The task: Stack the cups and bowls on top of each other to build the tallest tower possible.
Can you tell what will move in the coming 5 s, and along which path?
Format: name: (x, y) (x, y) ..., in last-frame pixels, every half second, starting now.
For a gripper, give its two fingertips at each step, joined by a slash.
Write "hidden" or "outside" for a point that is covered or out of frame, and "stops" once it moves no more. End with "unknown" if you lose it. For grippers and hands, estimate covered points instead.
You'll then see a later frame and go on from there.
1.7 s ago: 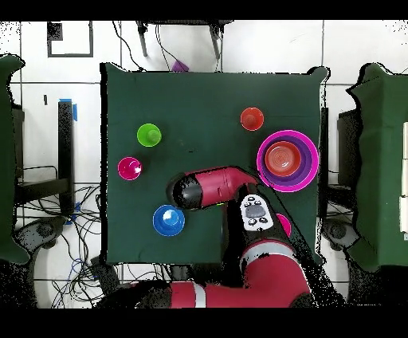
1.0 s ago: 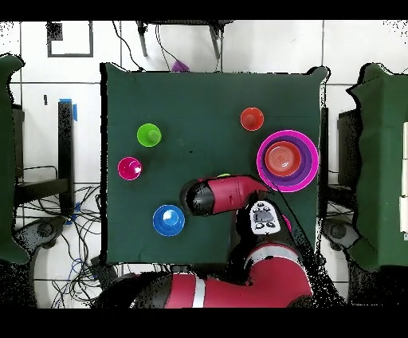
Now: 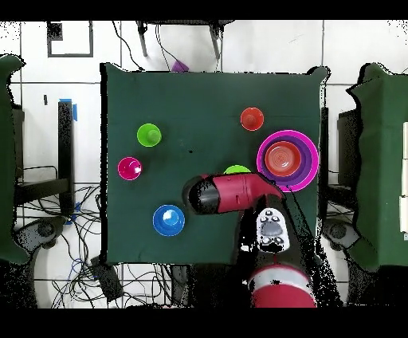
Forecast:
large lime green cup: (238, 181) (254, 183) (279, 180) hidden (294, 176) (286, 169) (281, 162) (284, 160) stops
gripper: (222, 183)/(222, 183) (241, 187)/(241, 187) (260, 180)/(260, 180) (288, 179)/(288, 179) (283, 177)/(283, 177) (269, 169)/(269, 169) (265, 164)/(265, 164) (272, 162)/(272, 162) (266, 162)/(280, 161) (267, 162)/(280, 160) (260, 167)/(273, 166)

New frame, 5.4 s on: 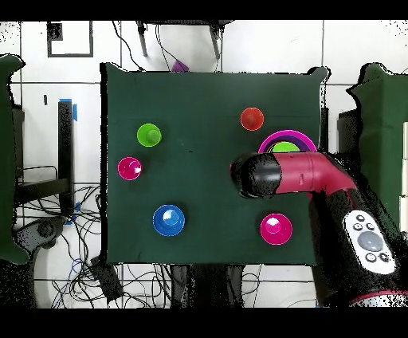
gripper: (242, 170)/(255, 169) (214, 179)/(227, 177) (202, 189)/(215, 187) (195, 197)/(207, 195) (188, 203)/(200, 202) (184, 204)/(196, 203) (182, 208)/(194, 207) (178, 213)/(190, 211) (186, 220)/(187, 220) (190, 221)/(190, 221) (187, 222)/(195, 221)

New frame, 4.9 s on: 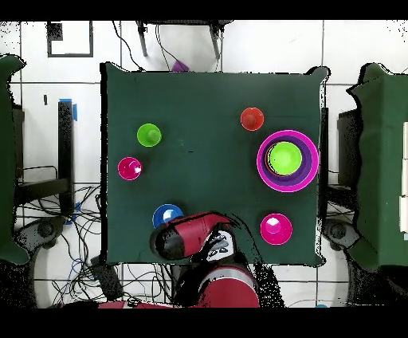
blue cup: (168, 219) (166, 219) (166, 219) (166, 219) (166, 219) (166, 219) (166, 219) (165, 228) (172, 224) (198, 218) (222, 215)
gripper: (188, 222)/(194, 221) (185, 221)/(197, 220) (186, 216)/(197, 216) (185, 211)/(197, 211) (181, 213)/(193, 213) (175, 219)/(187, 218) (172, 226)/(184, 225) (177, 230)/(183, 229) (183, 226)/(186, 226) (213, 224)/(213, 224) (240, 226)/(240, 226)

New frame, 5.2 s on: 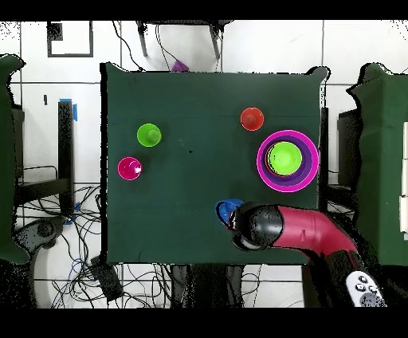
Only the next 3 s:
blue cup: (230, 213) (242, 203) (253, 189) (263, 174) (271, 161) (278, 155) (280, 154)
gripper: (247, 222)/(247, 222) (260, 209)/(260, 209) (275, 191)/(275, 191) (284, 176)/(284, 176) (291, 161)/(291, 161) (295, 156)/(295, 156) (296, 154)/(296, 154)

